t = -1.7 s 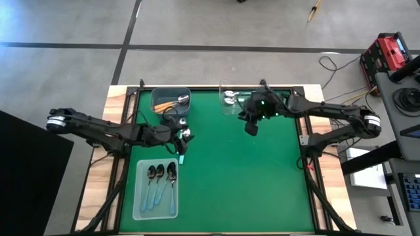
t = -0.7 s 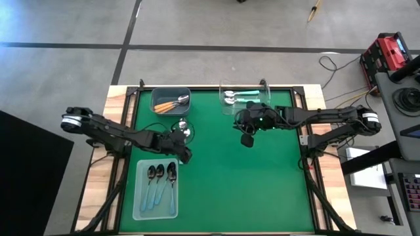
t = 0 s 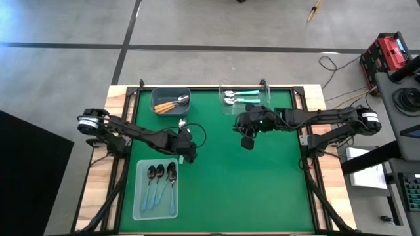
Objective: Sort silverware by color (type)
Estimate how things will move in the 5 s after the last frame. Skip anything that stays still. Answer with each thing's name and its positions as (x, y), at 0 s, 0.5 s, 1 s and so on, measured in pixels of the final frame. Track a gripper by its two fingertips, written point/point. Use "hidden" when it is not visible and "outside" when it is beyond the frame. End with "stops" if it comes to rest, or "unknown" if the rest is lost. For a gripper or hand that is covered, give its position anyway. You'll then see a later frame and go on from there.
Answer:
robot's left gripper: (183, 142)/(191, 149) (184, 138)/(192, 144) (184, 136)/(192, 143) (182, 137)/(191, 143) (183, 137)/(191, 143) (184, 137)/(192, 143) (186, 137)/(194, 143) (183, 138)/(191, 144) (187, 140)/(194, 145) (191, 143)/(193, 144) (198, 144)/(198, 144)

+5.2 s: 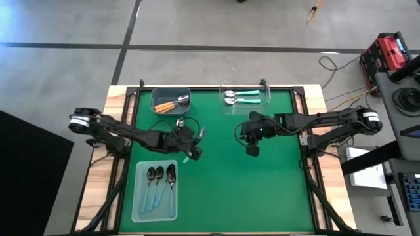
mint-handled spoon: (194, 145) (209, 146) (210, 152) (208, 155) (209, 150) (209, 148) (209, 146) (210, 144) hidden hidden hidden
robot's left gripper: (200, 141)/(200, 141) (214, 145)/(214, 145) (216, 150)/(216, 150) (211, 158)/(211, 158) (213, 152)/(213, 152) (213, 148)/(213, 148) (213, 146)/(213, 146) (214, 142)/(213, 144) (203, 119)/(205, 133) (194, 107)/(198, 121) (192, 99)/(196, 112)
robot's right gripper: (239, 138)/(240, 135) (230, 143)/(230, 141) (223, 141)/(223, 137) (223, 149)/(222, 138) (221, 154)/(219, 143) (213, 154)/(211, 143) (208, 148)/(207, 140) (208, 143)/(208, 142) (211, 125)/(211, 125) (222, 94)/(223, 93) (231, 80)/(231, 80)

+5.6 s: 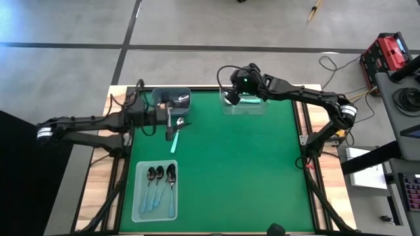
robot's left gripper: (190, 107)/(191, 122) (172, 107)/(174, 123) (165, 106)/(167, 122) (166, 108)/(167, 124) (166, 109)/(167, 124) (166, 110)/(167, 125) (160, 114)/(160, 126) (155, 123)/(155, 127) (147, 125)/(147, 125) stops

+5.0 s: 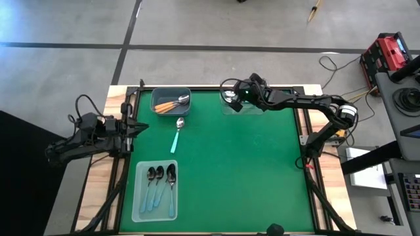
robot's left gripper: (148, 126)/(148, 126) (148, 126)/(148, 126) (148, 125)/(148, 125) (148, 125)/(148, 125) (148, 125)/(148, 125) (148, 125)/(148, 125) (148, 125)/(148, 125) (147, 125)/(147, 125) (147, 124)/(147, 124) (155, 118)/(155, 118) (173, 126)/(173, 126)
robot's right gripper: (236, 88)/(236, 88) (236, 84)/(236, 84) (234, 88)/(234, 88) (233, 91)/(234, 90) (233, 91)/(234, 90) (233, 91)/(234, 90) (233, 91)/(234, 90) (232, 92)/(234, 90) (232, 92)/(234, 89) (230, 86)/(231, 84) (227, 94)/(228, 92)

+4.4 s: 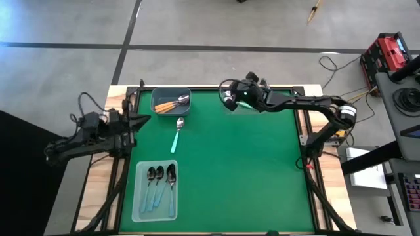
mint-handled spoon: (177, 135) (177, 135) (177, 135) (177, 135) (177, 135) (177, 135) (177, 135) (178, 136) (181, 136) (189, 135) (199, 130)
robot's left gripper: (150, 117)/(150, 117) (171, 124)/(171, 124) (177, 130)/(177, 130) (181, 130)/(181, 130) (179, 136)/(179, 136) (178, 136)/(179, 136) (175, 134)/(180, 137) (177, 136)/(180, 138) (180, 137)/(181, 138) (189, 136)/(190, 137) (198, 129)/(199, 130)
robot's right gripper: (230, 86)/(232, 84) (228, 92)/(229, 90) (225, 101)/(226, 99) (226, 101)/(227, 99) (227, 102)/(228, 100) (227, 103)/(228, 101) (227, 103)/(228, 101) (227, 103)/(228, 101) (229, 103)/(230, 101) (232, 106)/(233, 104) (227, 119)/(228, 117)

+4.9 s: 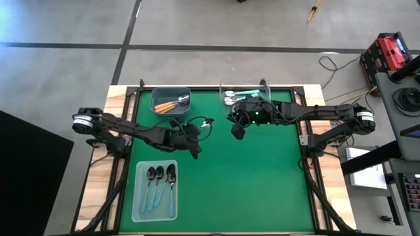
mint-handled spoon: (198, 130) (202, 129) (207, 129) (210, 129) (213, 129) (217, 130) (221, 131) (225, 132) (225, 132) (222, 130) (220, 130)
robot's left gripper: (197, 129)/(197, 131) (202, 128)/(203, 129) (205, 127)/(206, 128) (206, 127)/(207, 128) (207, 126)/(209, 133) (216, 134)/(216, 142) (221, 128)/(222, 136) (223, 127)/(224, 135) (226, 129)/(226, 136) (226, 129)/(226, 130) (218, 114)/(219, 115)
robot's right gripper: (227, 118)/(228, 116) (224, 127)/(227, 120) (215, 126)/(218, 118) (214, 120)/(214, 119) (220, 121)/(220, 121) (229, 121)/(229, 121) (228, 125)/(228, 125) (228, 126)/(228, 125) (226, 125)/(226, 125) (223, 125)/(224, 120) (221, 114)/(224, 107)

